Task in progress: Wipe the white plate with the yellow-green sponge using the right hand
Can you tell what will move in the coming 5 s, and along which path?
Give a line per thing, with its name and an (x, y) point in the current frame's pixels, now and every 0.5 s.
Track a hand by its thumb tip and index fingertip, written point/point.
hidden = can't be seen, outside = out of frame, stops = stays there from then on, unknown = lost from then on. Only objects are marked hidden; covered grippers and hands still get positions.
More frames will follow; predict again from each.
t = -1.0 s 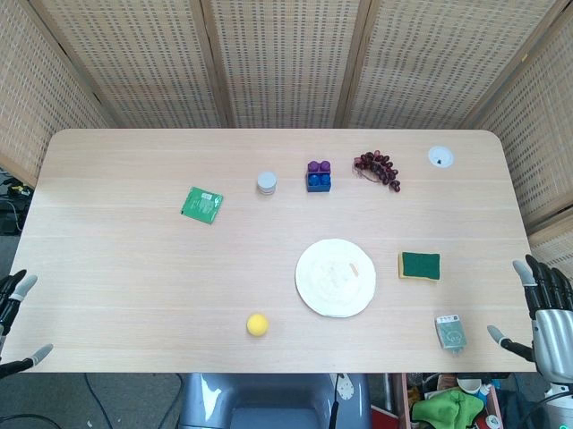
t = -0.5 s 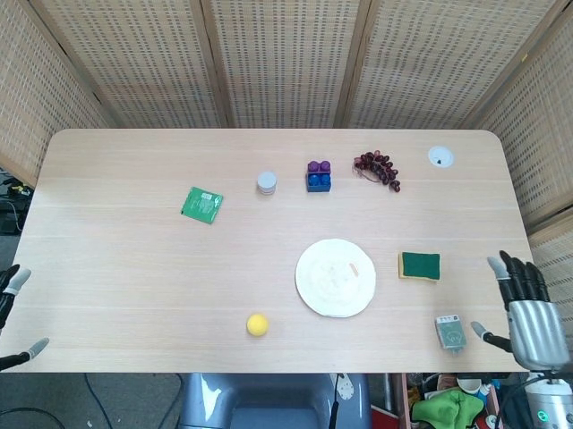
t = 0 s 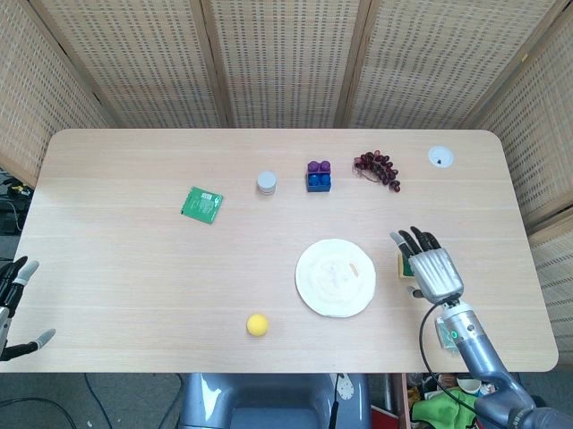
yellow-green sponge: (419, 266) (419, 266) (419, 266) (419, 266) (419, 265) (393, 258) (351, 261) (336, 267) (339, 273) (343, 269) (350, 269)
right robot hand: (409, 290)/(391, 234) (403, 288)/(381, 237) (405, 284)/(381, 238) (409, 283)/(393, 244) (410, 280)/(395, 246) (387, 273)/(369, 240) (344, 275)/(327, 248) (327, 279)/(312, 255) (331, 285)/(317, 262) (336, 280)/(321, 258) (342, 280)/(329, 256)

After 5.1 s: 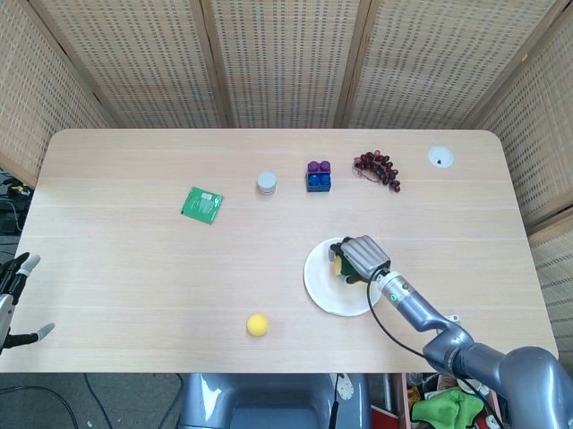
yellow-green sponge: (352, 269) (353, 275) (352, 265) (362, 273) (356, 281) (345, 274) (345, 279) (344, 277) (342, 266) (346, 268) (354, 262)
right robot hand: (344, 280)/(331, 256) (346, 285)/(334, 261) (343, 274)/(332, 252) (351, 281)/(343, 259) (347, 290)/(338, 268) (337, 284)/(326, 262) (337, 289)/(325, 267) (336, 286)/(324, 265) (333, 275)/(324, 254) (338, 276)/(328, 256) (345, 269)/(336, 251)

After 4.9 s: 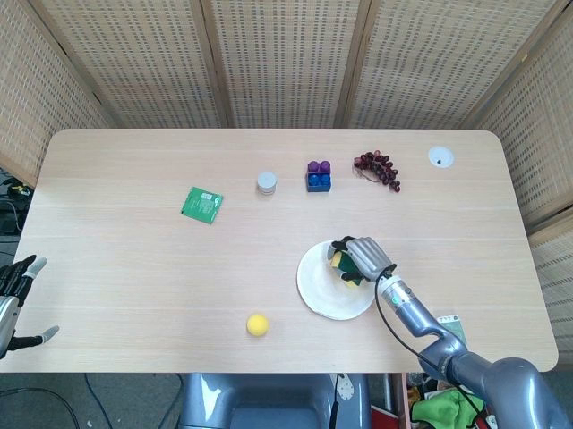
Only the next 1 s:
yellow-green sponge: (347, 268) (381, 240) (371, 248)
right robot hand: (338, 273)/(329, 256) (371, 249)/(361, 230) (372, 265)/(362, 211)

